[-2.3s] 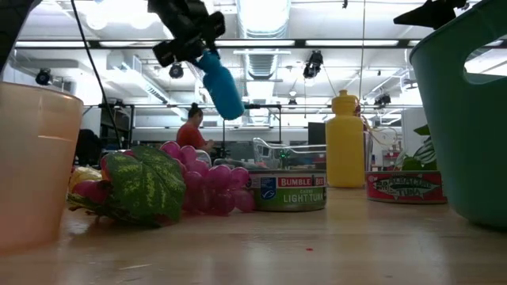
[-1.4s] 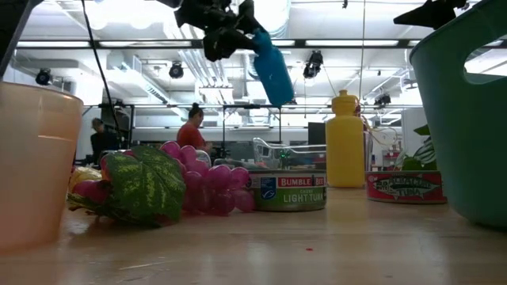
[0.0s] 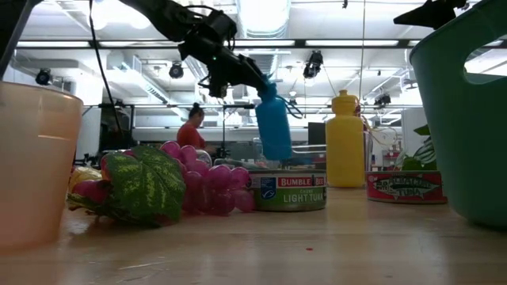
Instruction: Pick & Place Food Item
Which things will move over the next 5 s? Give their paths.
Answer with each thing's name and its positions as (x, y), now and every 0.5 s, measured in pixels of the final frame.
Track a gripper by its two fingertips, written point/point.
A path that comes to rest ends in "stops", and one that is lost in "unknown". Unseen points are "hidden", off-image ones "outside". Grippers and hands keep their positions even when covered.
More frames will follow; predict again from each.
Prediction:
blue water bottle: (273, 123) (275, 123) (279, 132) (284, 137) (276, 137) (276, 138) (274, 142) (277, 142) (281, 142) stops
robot's left gripper: (265, 79)/(268, 78) (270, 79)/(273, 77) (282, 90)/(285, 88) (283, 92)/(287, 90) (274, 93)/(276, 94) (275, 96)/(277, 96) (274, 98)/(277, 98) (278, 96)/(280, 94) (279, 95)/(282, 92) (279, 89)/(282, 85) (254, 75)/(261, 68)

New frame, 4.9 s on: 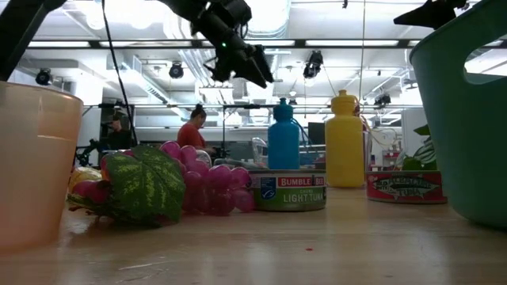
robot's left gripper: (263, 77)/(269, 72) (228, 48)/(245, 34) (198, 50)/(213, 39) (224, 78)/(239, 68) (230, 91)/(248, 86) (184, 76)/(201, 69) (211, 85)/(229, 74) (136, 76)/(153, 62) (87, 96)/(110, 83) (95, 113)/(116, 100) (86, 123)/(103, 116)

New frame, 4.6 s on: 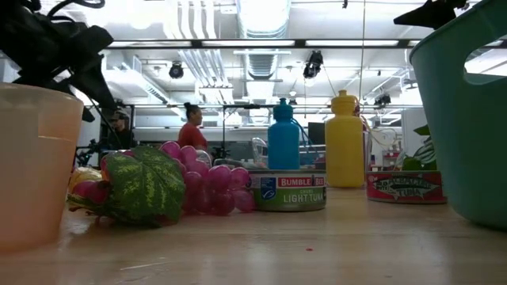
robot's left gripper: (93, 113)/(114, 100) (84, 126)/(101, 119) (82, 138)/(94, 136) (79, 154)/(91, 153) (82, 161)/(96, 160) (90, 162)/(103, 155) (101, 143)/(115, 131) (93, 125)/(111, 116) (86, 136)/(103, 137) (87, 146)/(102, 146) (101, 157)/(116, 158)

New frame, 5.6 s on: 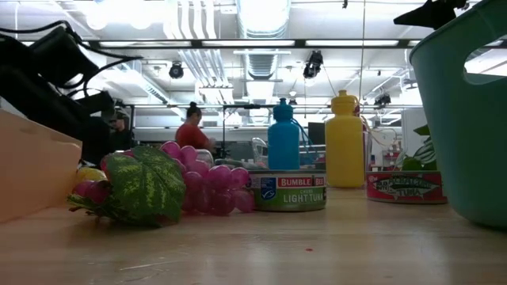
clear bottle with black cap: (158, 169) (160, 169) (162, 169) (157, 159) (148, 132) (163, 115) (172, 115) (147, 111) (118, 108) (96, 110) (84, 109)
robot's left gripper: (110, 164)/(122, 166) (112, 165)/(122, 168) (117, 162)/(126, 163) (123, 148)/(130, 145) (110, 97)/(122, 88) (126, 74)/(144, 61) (134, 77)/(165, 65) (114, 68)/(149, 60) (58, 40)/(110, 44) (51, 48)/(103, 57) (39, 41)/(96, 56)

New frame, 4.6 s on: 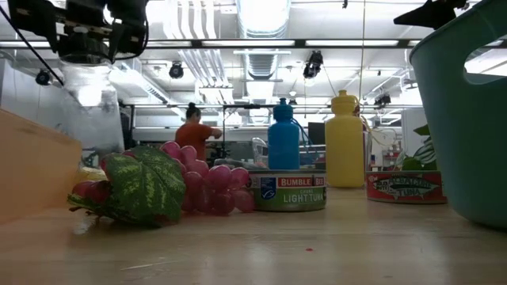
clear bottle with black cap: (92, 110) (82, 108) (78, 108) (74, 108) (69, 117) stops
robot's left gripper: (47, 44)/(101, 56) (39, 38)/(96, 54) (36, 32)/(94, 54) (36, 37)/(94, 57) (29, 37)/(98, 61) (33, 34)/(101, 57) (72, 8)/(128, 14) (99, 24)/(133, 1) (103, 14)/outside (72, 38)/(74, 6) (63, 52)/(57, 24)

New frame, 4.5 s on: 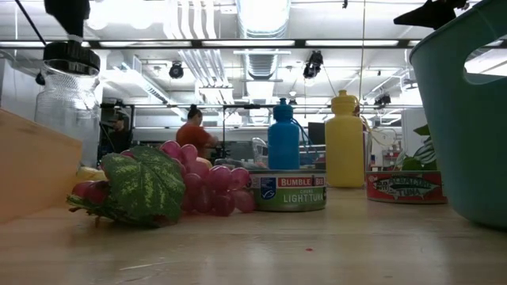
clear bottle with black cap: (67, 120) (67, 120) (67, 120) (67, 120) (67, 120) (66, 120) (64, 119) (74, 109) (121, 81) (190, 61) (227, 71)
robot's left gripper: (72, 38)/(74, 6) (63, 52)/(57, 24) (74, 54)/(70, 31) (68, 68)/(61, 50) (70, 71)/(65, 53) (70, 78)/(65, 62) (69, 76)/(63, 63) (68, 72)/(62, 58) (109, 40)/(113, 29) (166, 30)/(182, 22) (211, 49)/(225, 42)

